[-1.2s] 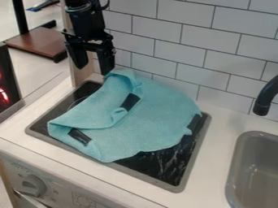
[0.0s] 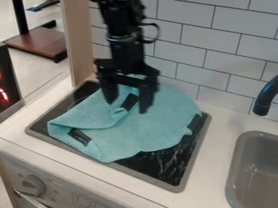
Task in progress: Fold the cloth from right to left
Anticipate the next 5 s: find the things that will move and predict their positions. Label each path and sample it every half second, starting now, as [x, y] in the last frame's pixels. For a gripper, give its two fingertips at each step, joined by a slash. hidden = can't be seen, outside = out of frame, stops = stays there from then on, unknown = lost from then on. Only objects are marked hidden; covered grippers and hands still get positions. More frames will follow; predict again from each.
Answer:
light blue cloth: [127, 116] [127, 116] [127, 116] [128, 117] [129, 119] [123, 121] [115, 121] [108, 120] [102, 118] [97, 118] [93, 119]
black robot gripper: [110, 103]/[142, 113] [139, 115]/[171, 126] [159, 125]/[190, 139] [170, 130]/[194, 141] [178, 134]/[188, 137] [165, 119]/[175, 123] [136, 106]/[144, 111] [99, 109]/[106, 113] [88, 113]/[96, 117] [81, 114]/[99, 119] [74, 104]/[99, 109]

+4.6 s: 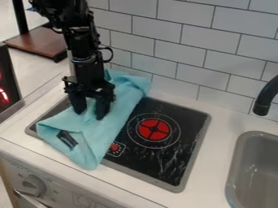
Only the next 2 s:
black robot gripper: [79, 114]/[99, 119] [73, 100]/[98, 106] [68, 82]/[94, 88] [66, 75]/[93, 81] [66, 75]/[93, 81]

